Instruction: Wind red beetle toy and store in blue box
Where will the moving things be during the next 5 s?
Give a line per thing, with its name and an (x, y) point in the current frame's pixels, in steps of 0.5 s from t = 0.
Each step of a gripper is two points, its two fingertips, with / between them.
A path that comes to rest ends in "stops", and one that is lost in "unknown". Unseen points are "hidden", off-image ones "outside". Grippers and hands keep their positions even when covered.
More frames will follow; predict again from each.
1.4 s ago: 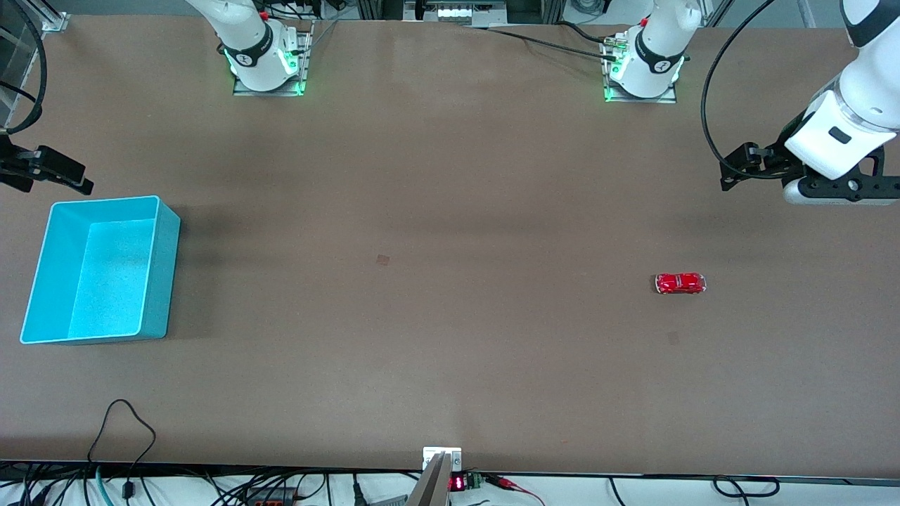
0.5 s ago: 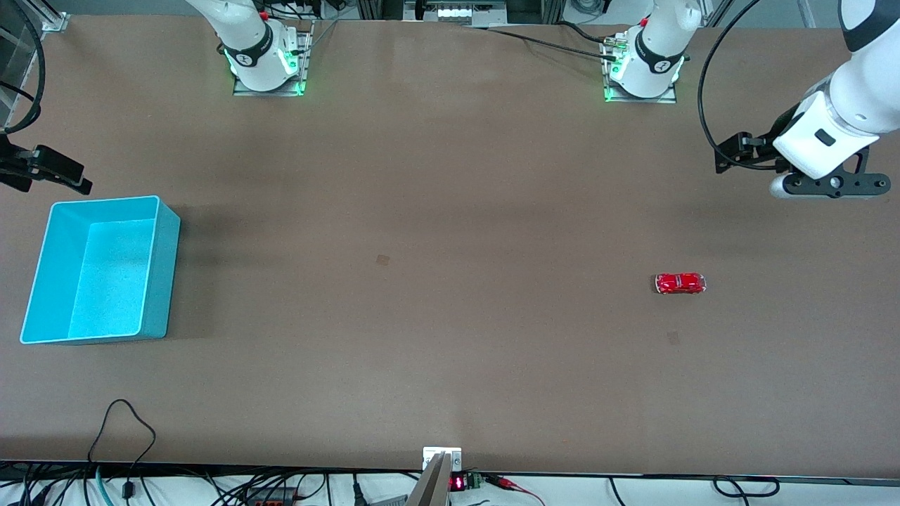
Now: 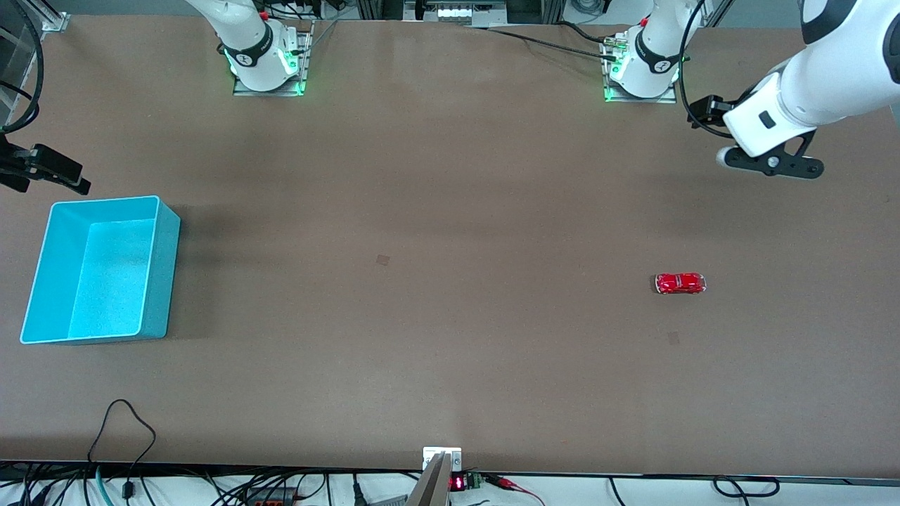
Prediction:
red beetle toy car: (679, 284) (679, 284) (679, 284) (679, 284) (679, 284) (679, 284) (679, 284) (681, 284) (700, 283) (716, 282) (726, 282)
robot's left gripper: (698, 122)/(750, 131) (722, 140)/(759, 175) (709, 208)/(725, 250) (691, 250)/(698, 288) (692, 261)/(697, 297) (681, 265)/(684, 292) (681, 273)/(684, 290) (683, 274)/(684, 290) (694, 274)/(695, 290) (734, 272)/(737, 288) (742, 272)/(745, 288)

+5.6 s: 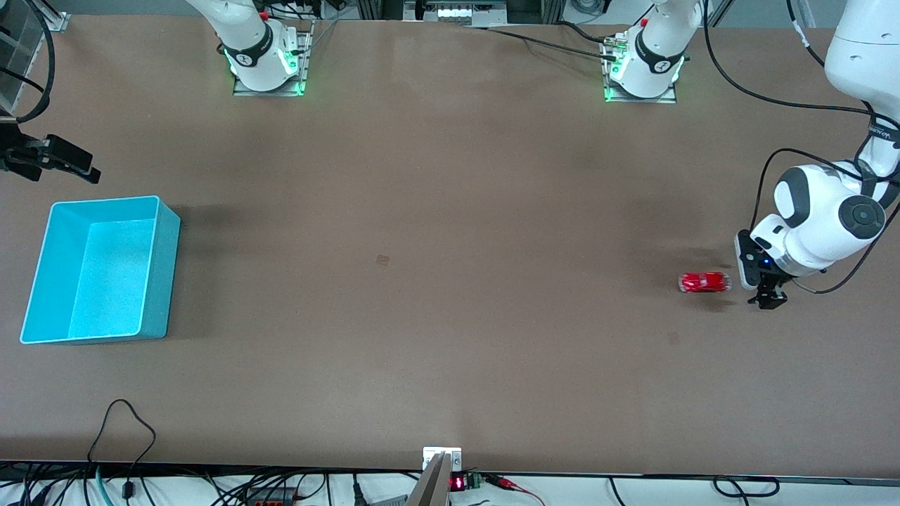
red beetle toy car: (705, 282) (566, 282) (372, 282) (239, 282) (200, 281) stops
robot's left gripper: (745, 267)/(752, 300) (760, 256)/(768, 293) (814, 223)/(826, 265) (840, 200)/(860, 244) (835, 189)/(863, 232) (793, 174)/(835, 211) (743, 172)/(793, 194) (739, 186)/(794, 192) (747, 196)/(804, 195) (740, 180)/(797, 180) (740, 180)/(797, 180)
robot's right gripper: (41, 176)/(95, 178) (41, 176)/(95, 178) (41, 176)/(95, 178) (41, 176)/(95, 178) (41, 176)/(95, 178) (39, 179)/(93, 182) (44, 185)/(96, 188) (74, 219)/(123, 221) (104, 242)/(150, 242) (140, 253)/(184, 247) (155, 272)/(193, 255)

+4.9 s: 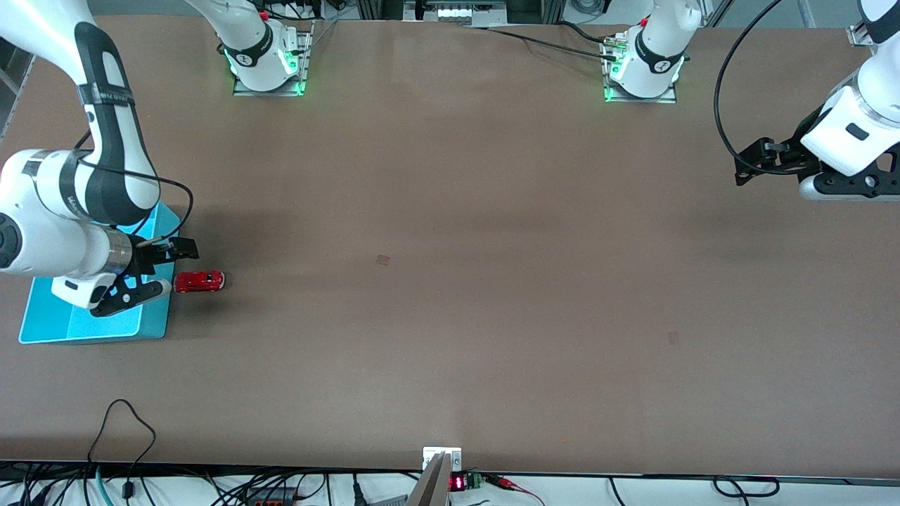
red beetle toy car: (200, 281) (200, 281) (200, 281) (200, 281) (198, 288) (196, 295) (188, 304) (160, 315) (124, 283) (100, 264) (115, 270)
robot's right gripper: (154, 269)/(193, 254) (165, 283)/(197, 258) (180, 291)/(200, 258) (188, 296)/(200, 260) (193, 294)/(202, 259) (198, 289)/(203, 272) (182, 317)/(192, 300) (152, 322)/(171, 308) (120, 286)/(138, 280) (95, 267)/(113, 264) (118, 274)/(136, 273)

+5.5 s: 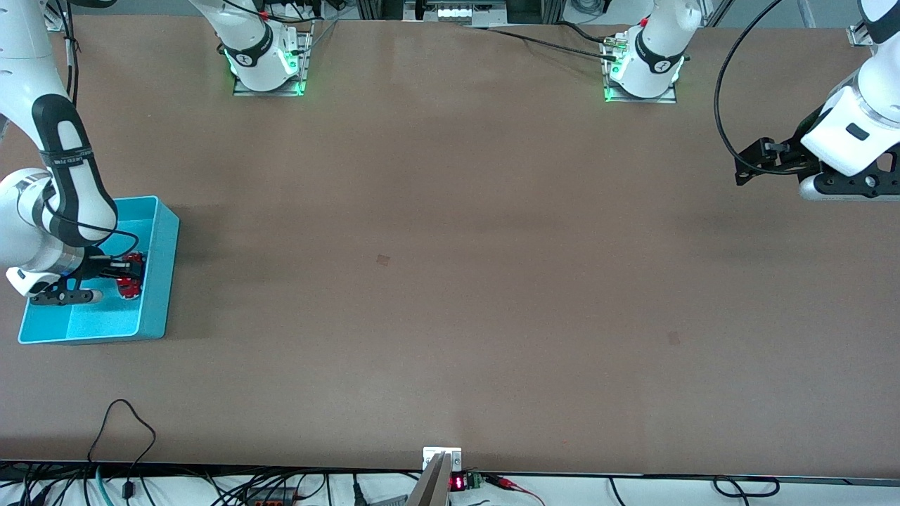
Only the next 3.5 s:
robot's right gripper: (124, 276)/(140, 275) (107, 278)/(143, 276) (66, 273)/(109, 269) (86, 269)/(131, 265) (77, 237)/(122, 238) (41, 198)/(90, 203) (42, 184)/(95, 190) (44, 183)/(96, 187)

